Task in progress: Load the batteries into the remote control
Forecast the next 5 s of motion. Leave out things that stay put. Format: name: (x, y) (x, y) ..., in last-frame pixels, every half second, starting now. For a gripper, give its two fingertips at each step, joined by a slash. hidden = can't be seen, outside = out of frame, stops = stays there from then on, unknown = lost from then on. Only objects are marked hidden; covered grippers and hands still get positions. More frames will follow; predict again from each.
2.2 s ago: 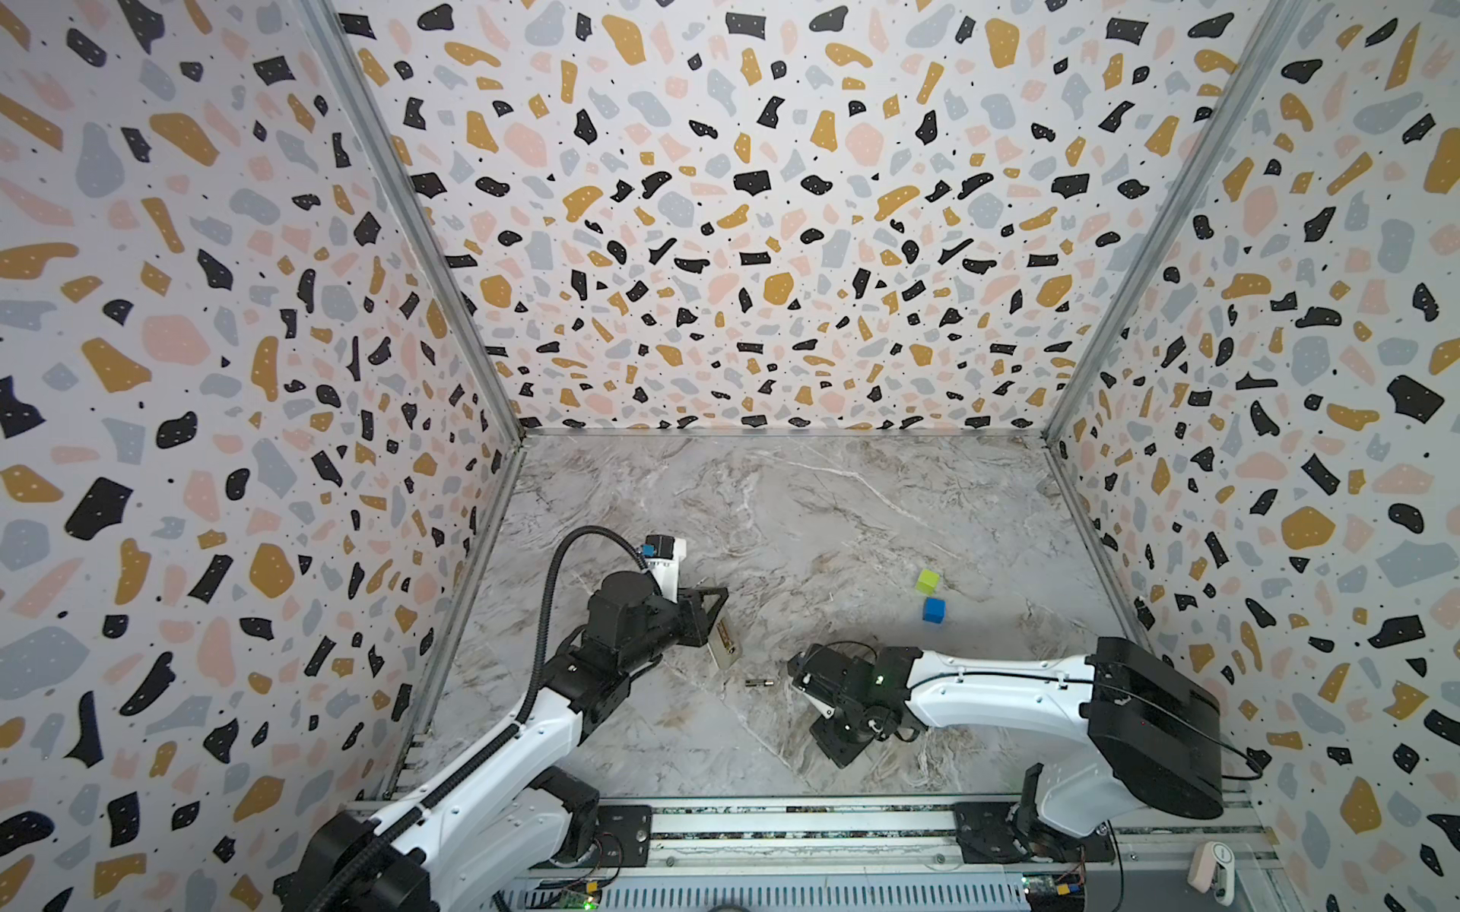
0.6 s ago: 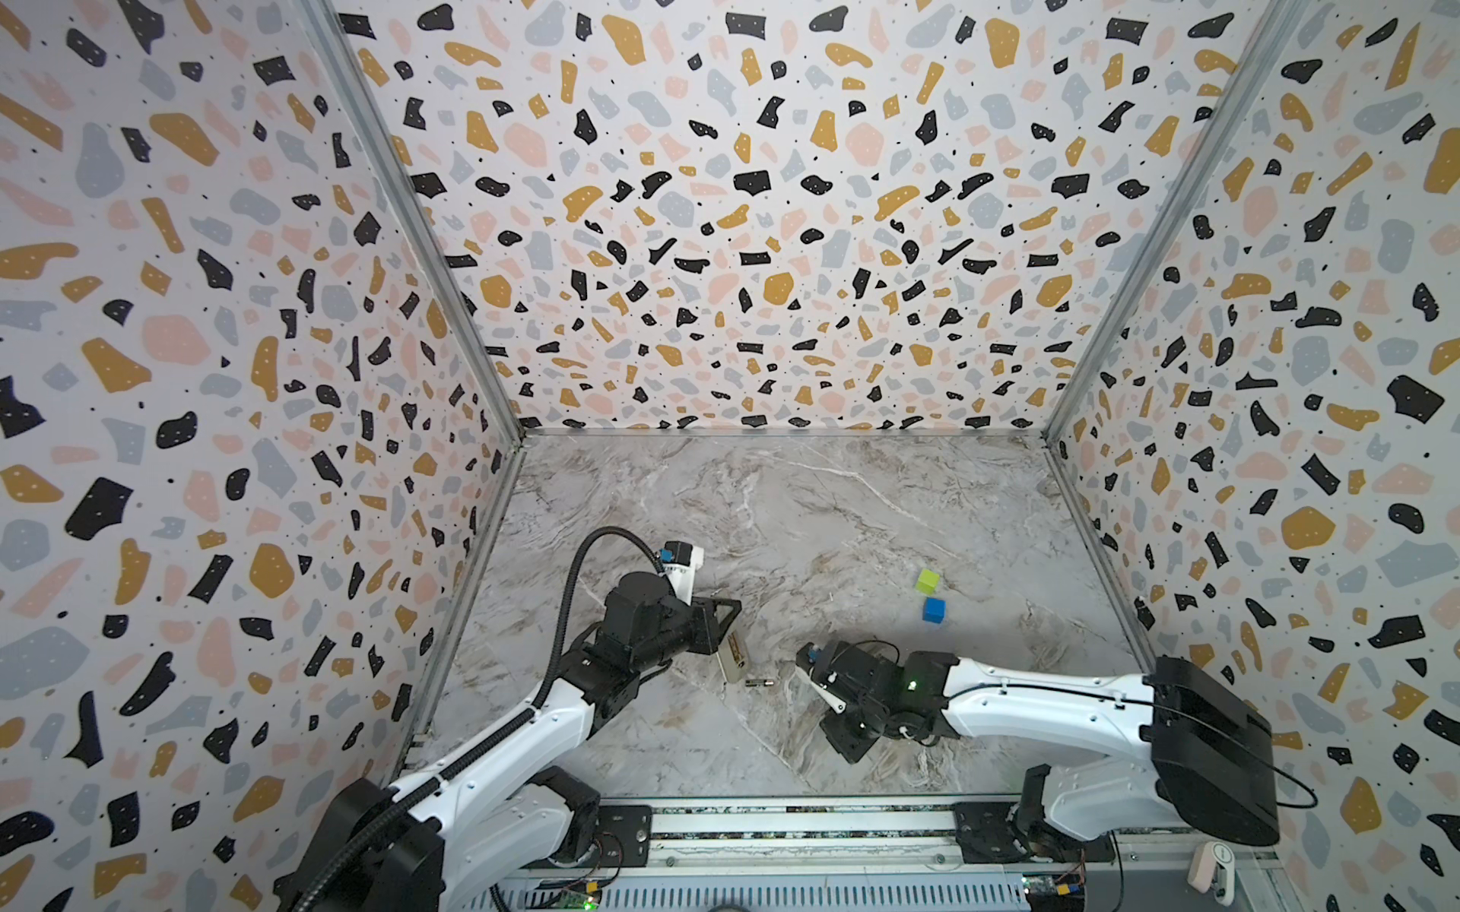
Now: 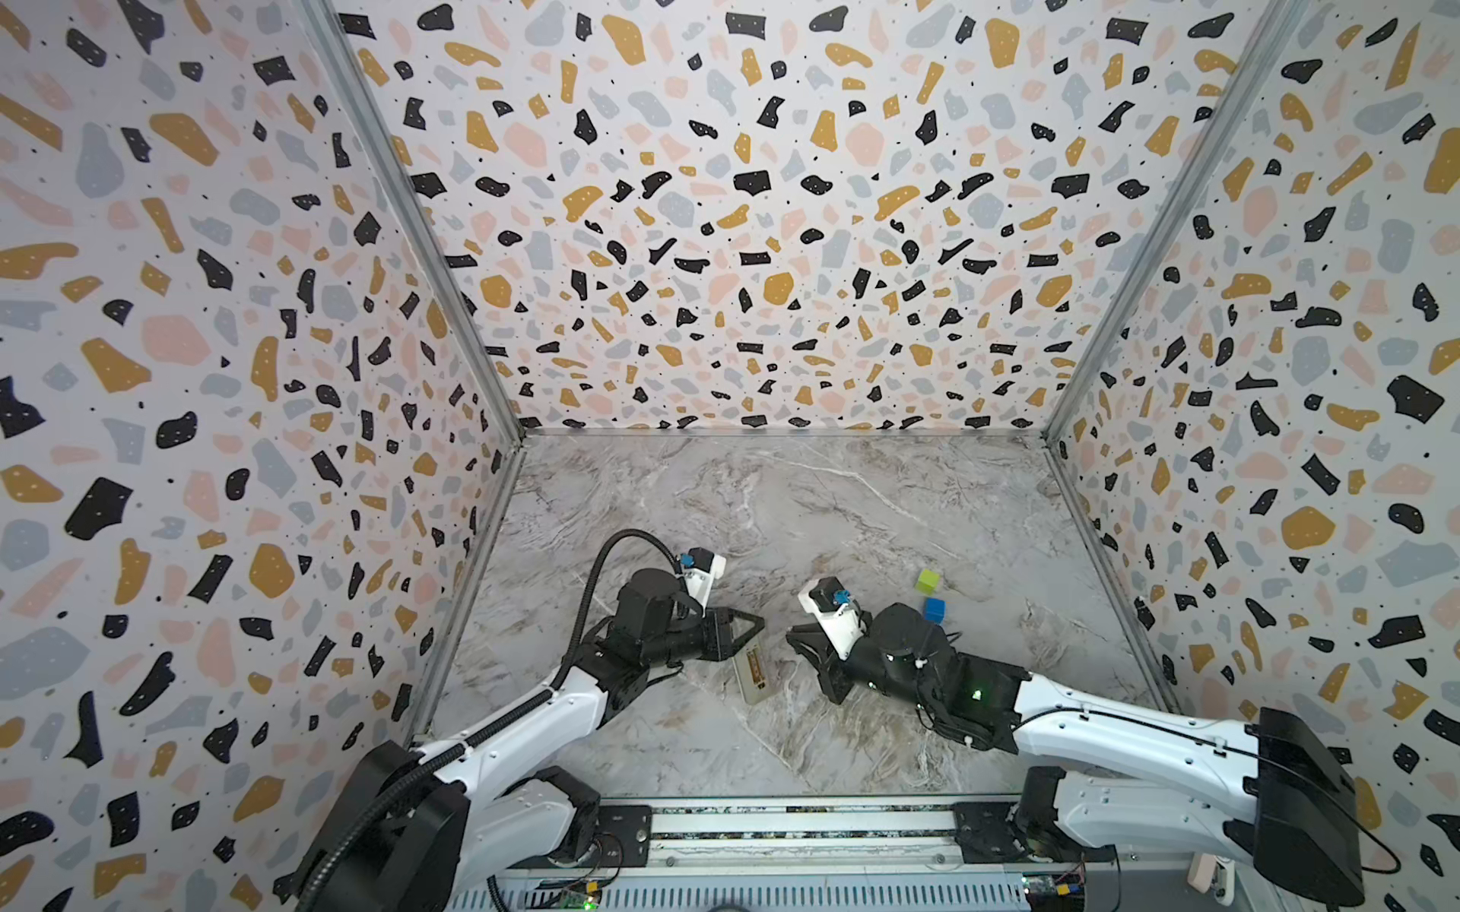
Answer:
light grey remote control: (748, 663) (759, 660) (764, 657) (764, 657) (764, 657) (764, 657) (764, 657) (762, 661) (759, 671) (757, 687) (759, 691)
small black battery: (789, 638) (767, 646) (764, 650) (764, 650) (764, 652) (764, 652) (764, 655) (765, 663) (763, 678) (763, 696) (766, 702)
robot's left gripper: (755, 624)/(763, 624) (765, 620)/(772, 620) (767, 613)/(774, 613) (767, 612)/(774, 612) (765, 611)/(772, 611) (764, 612)/(771, 612) (763, 614)/(770, 613) (765, 620)/(772, 620) (764, 623)/(772, 624) (770, 645)/(777, 646) (773, 650)/(781, 651)
robot's right gripper: (787, 639)/(791, 634) (762, 639)/(765, 634) (763, 645)/(767, 640) (765, 642)/(768, 638) (764, 645)/(768, 641) (762, 648)/(768, 640) (760, 652)/(768, 641) (763, 655)/(774, 639) (771, 675)/(778, 653) (764, 687)/(765, 666) (764, 693)/(763, 674)

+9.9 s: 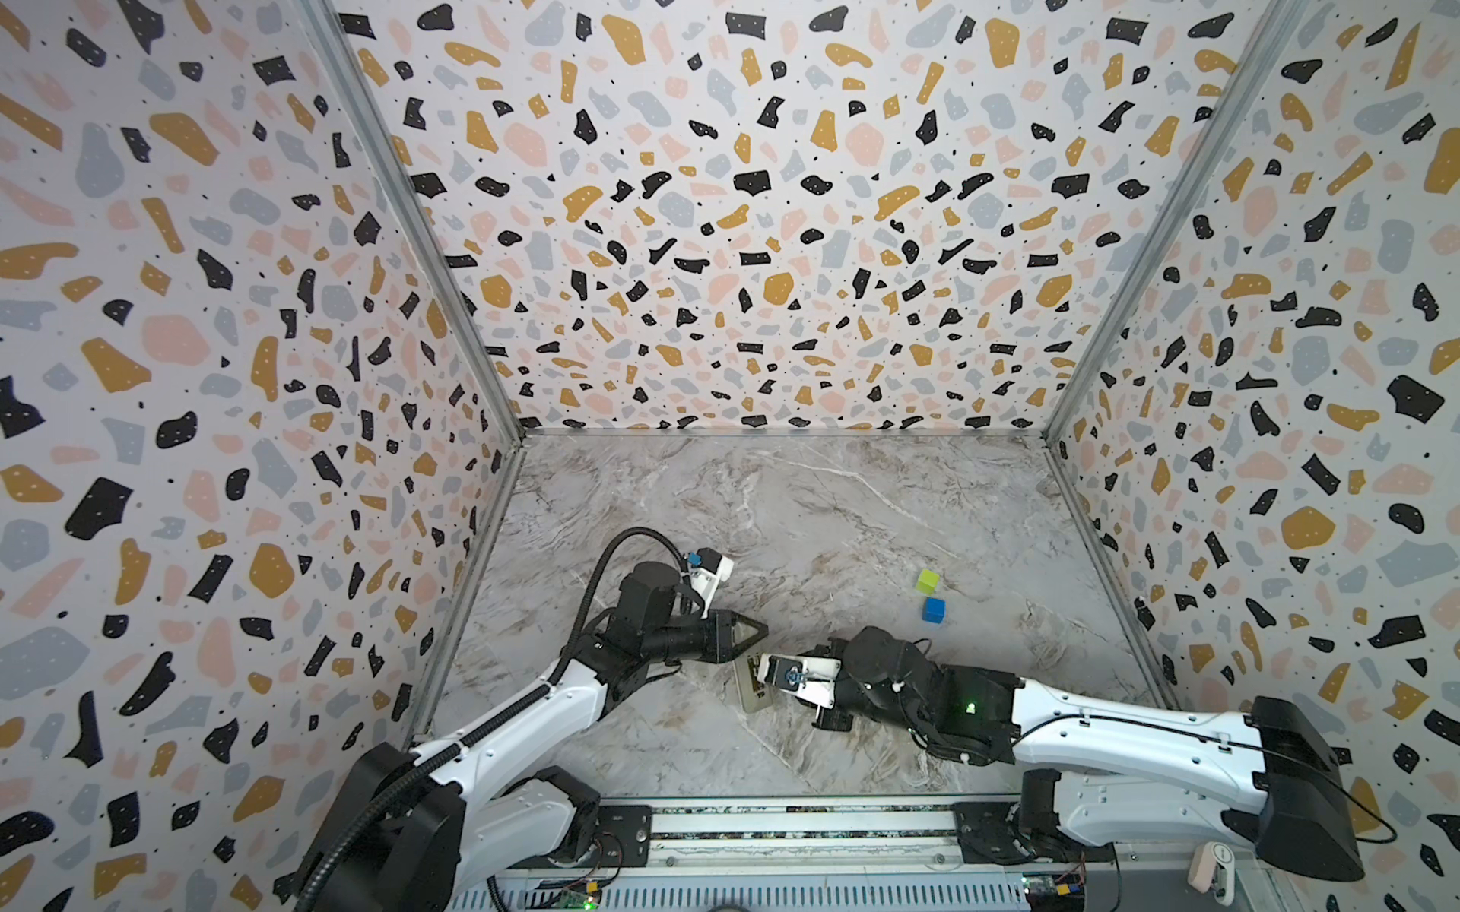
light grey remote control: (751, 670) (718, 654) (698, 645) (696, 645) (697, 648) (703, 652) (739, 654) stops
small black battery: (755, 677) (723, 658) (702, 650) (700, 650) (702, 652) (710, 655) (744, 659) stops
small black battery: hidden (760, 682) (760, 682) (760, 682) hidden hidden (755, 643) hidden hidden hidden hidden
robot's left gripper: (758, 631)/(766, 632) (711, 609)/(719, 606) (688, 614)/(697, 610) (687, 611)/(695, 608) (686, 609)/(694, 605) (694, 619)/(700, 615) (731, 618)/(737, 614) stops
robot's right gripper: (779, 675)/(782, 660) (780, 685)/(789, 654) (762, 692)/(771, 660) (764, 693)/(770, 668) (764, 688)/(765, 681) (776, 681)/(778, 674) (766, 655)/(769, 649) (757, 662)/(760, 655) (752, 666)/(756, 660) (750, 672)/(758, 657) (743, 676)/(755, 652)

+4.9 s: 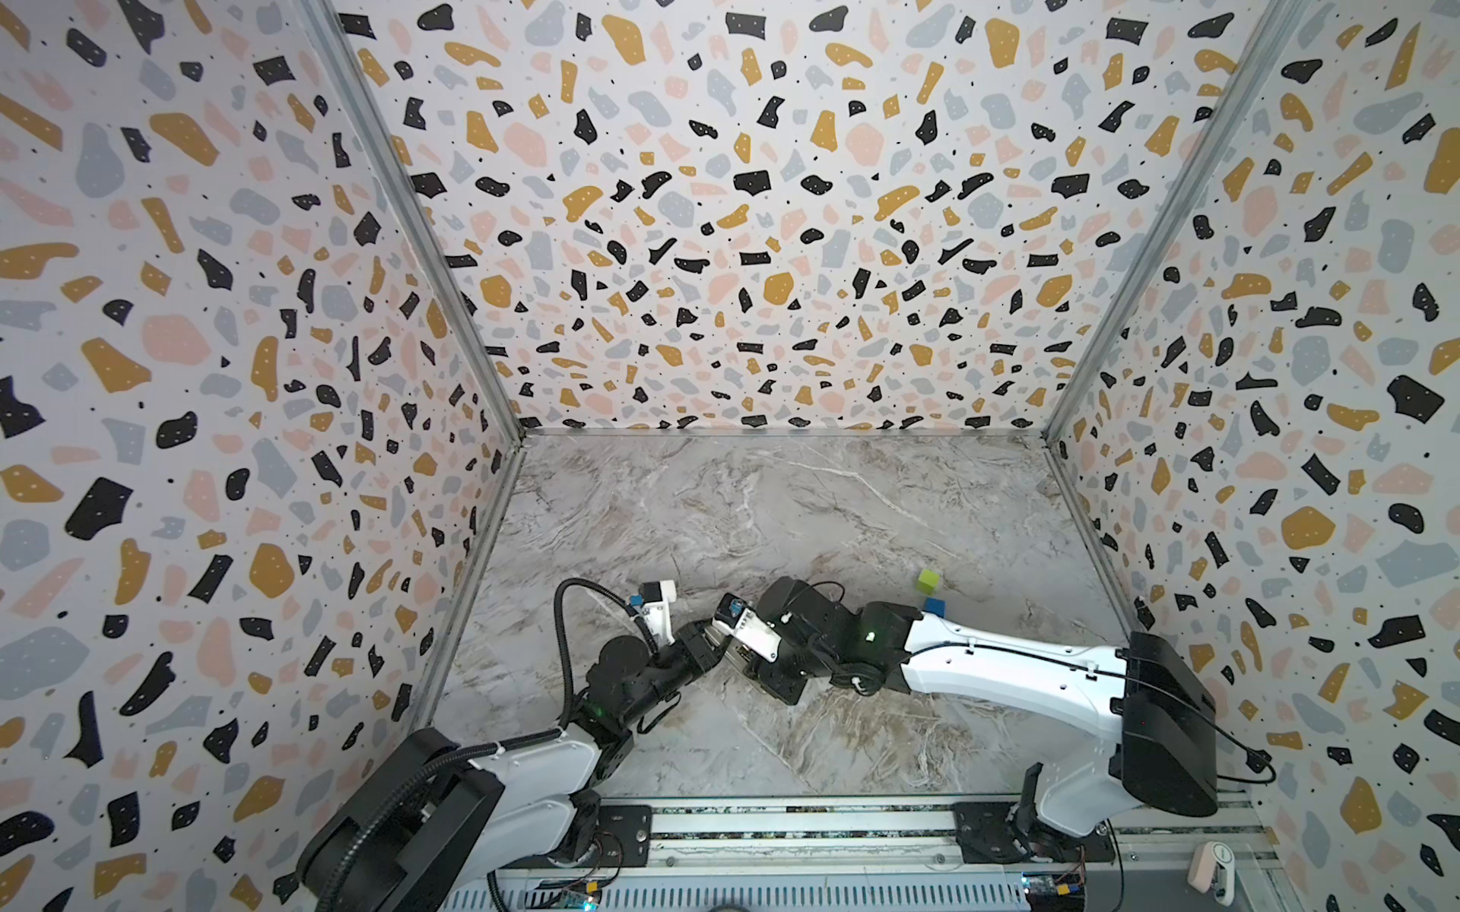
light grey remote control: (737, 652) (755, 659) (764, 671) (763, 676) (762, 677) (761, 679) (760, 683) (760, 680) (760, 675) (758, 670) (748, 666)
robot's left gripper: (735, 623)/(739, 620) (751, 627)/(755, 625) (764, 639)/(769, 637) (767, 643)/(772, 642) (767, 646)/(772, 644) (766, 647)/(771, 646) (768, 652)/(773, 651) (766, 654)/(772, 653) (769, 646)/(775, 645) (755, 629)/(762, 629) (745, 628)/(753, 628)
robot's right gripper: (745, 676)/(756, 652) (764, 684)/(772, 656) (788, 711)/(790, 685) (777, 708)/(778, 689) (775, 709)/(775, 693) (772, 708)/(772, 699) (770, 708)/(769, 703) (766, 701)/(766, 698) (770, 690)/(773, 671) (827, 645)/(859, 617) (853, 670)/(894, 656)

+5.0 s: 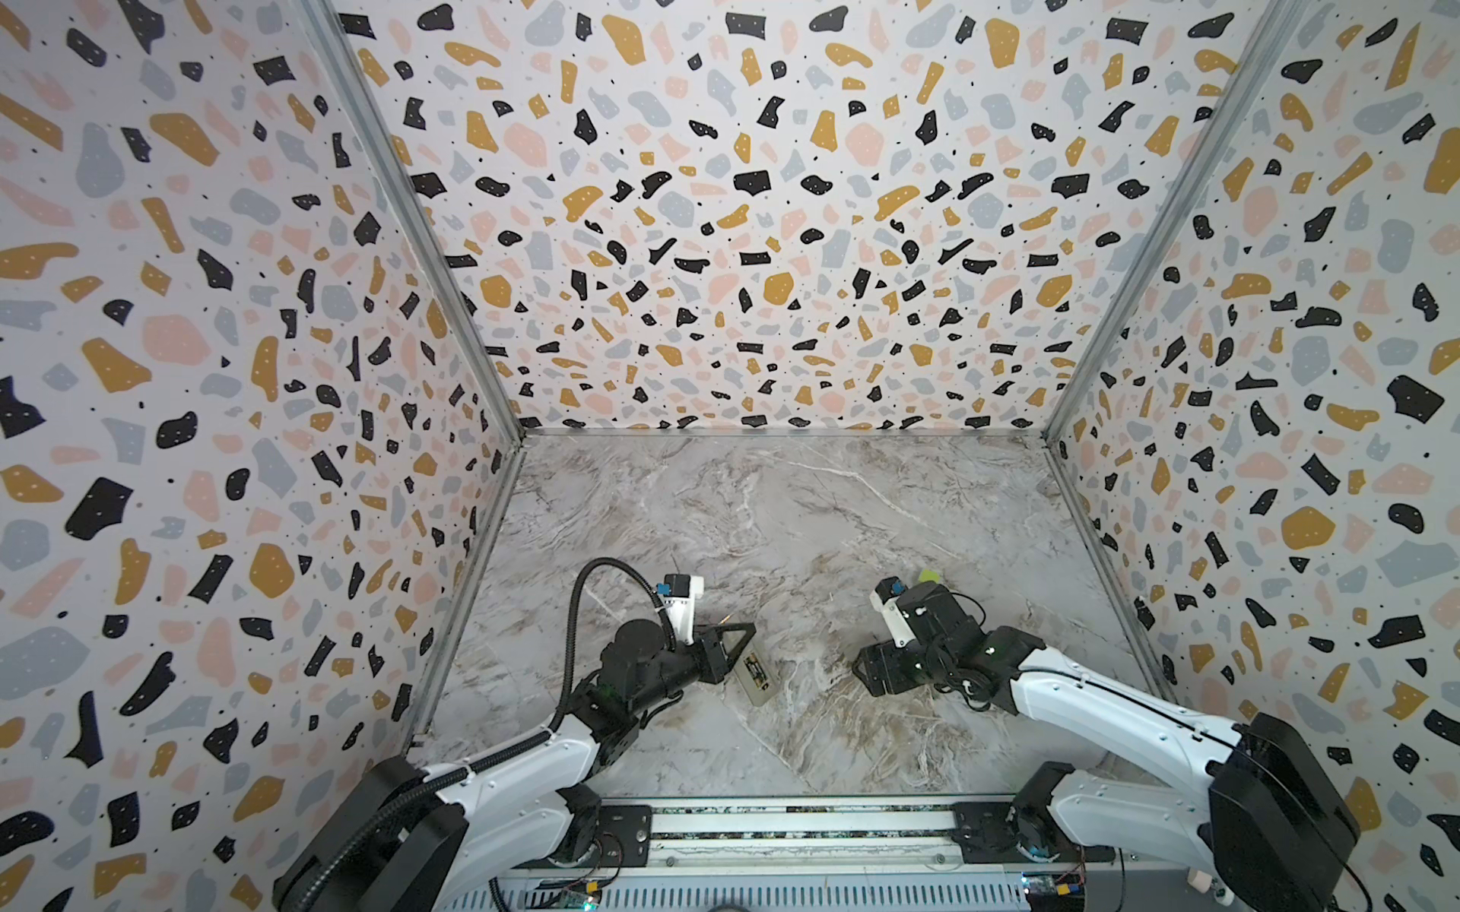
light grey remote control: (748, 666) (741, 668) (739, 670) (739, 670) (739, 670) (735, 668) (720, 661) (717, 661) (729, 661) (738, 663) (741, 666)
small black battery: (753, 673) (745, 674) (744, 677) (744, 677) (744, 677) (741, 675) (726, 666) (721, 666) (733, 667) (742, 670) (746, 673)
small black battery: (760, 670) (752, 671) (748, 675) (748, 675) (748, 675) (745, 673) (730, 663) (726, 664) (740, 665) (749, 668) (753, 670)
robot's left gripper: (745, 628)/(753, 628) (737, 630)/(745, 631) (735, 634)/(744, 635) (736, 634)/(745, 635) (736, 633)/(745, 635) (735, 631)/(744, 632) (710, 622)/(719, 622) (713, 626)/(722, 626) (728, 626)/(736, 627) (738, 628)/(745, 629) (740, 630)/(748, 631)
robot's right gripper: (853, 670)/(894, 656) (846, 670)/(885, 658) (832, 648)/(867, 636) (820, 637)/(849, 623) (807, 640)/(834, 621) (796, 649)/(823, 628) (781, 682)/(806, 660) (813, 715)/(840, 693) (821, 696)/(852, 675) (844, 688)/(876, 671) (848, 692)/(873, 678)

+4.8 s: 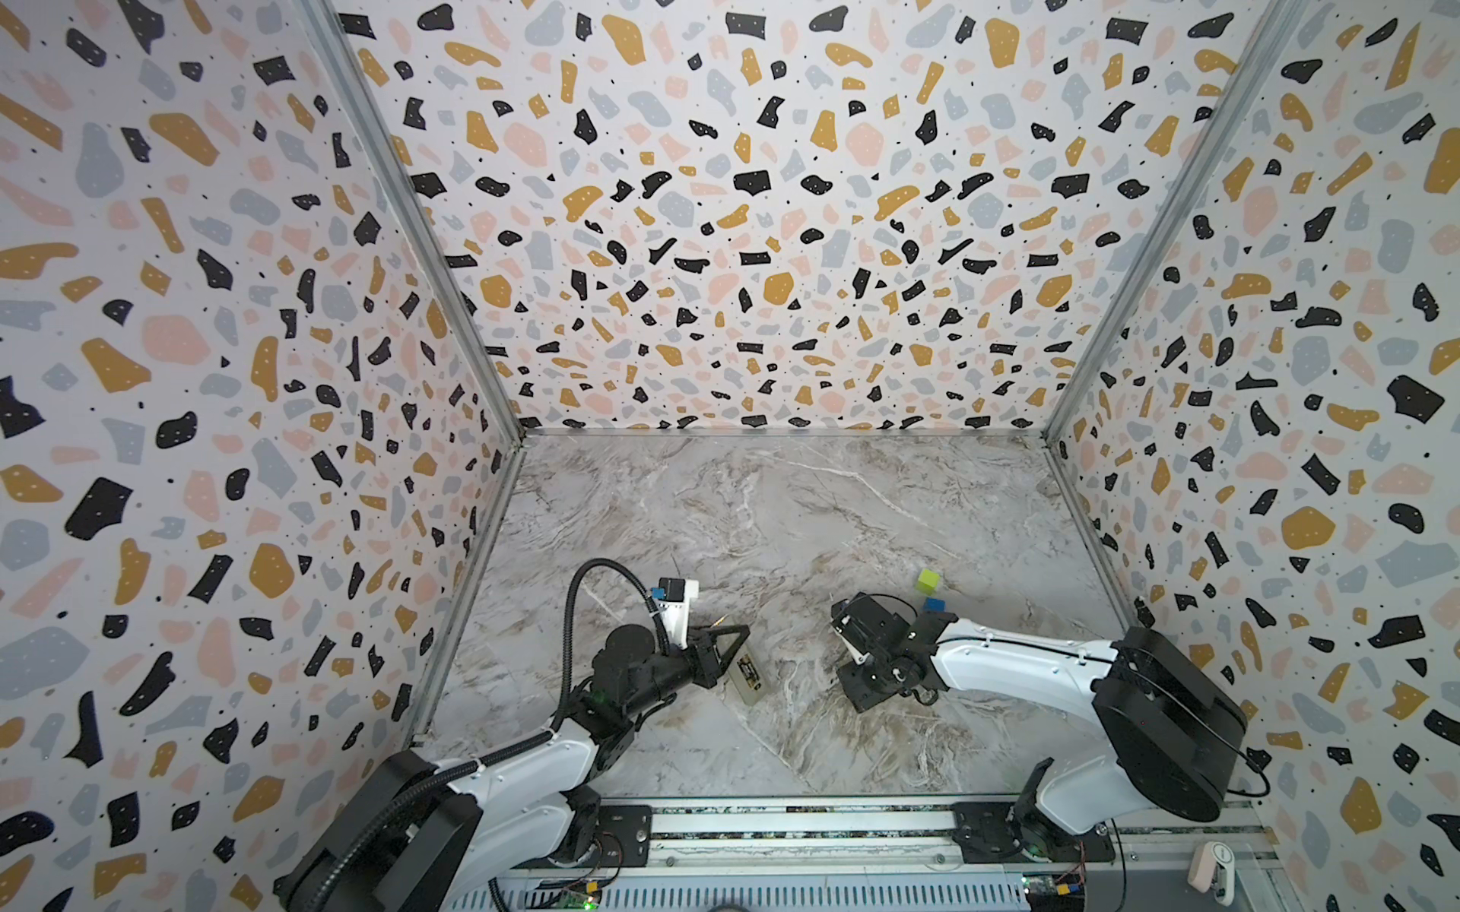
light grey battery cover: (833, 673) (833, 673) (833, 673) (833, 673) (833, 673) (825, 677) (796, 671) (769, 662) (758, 656) stops
robot's right gripper: (847, 692)/(875, 677) (850, 689)/(869, 678) (850, 687)/(865, 678) (848, 690)/(865, 680) (853, 693)/(867, 685) (853, 694)/(865, 686) (804, 687)/(814, 675) (768, 675)/(778, 661) stops

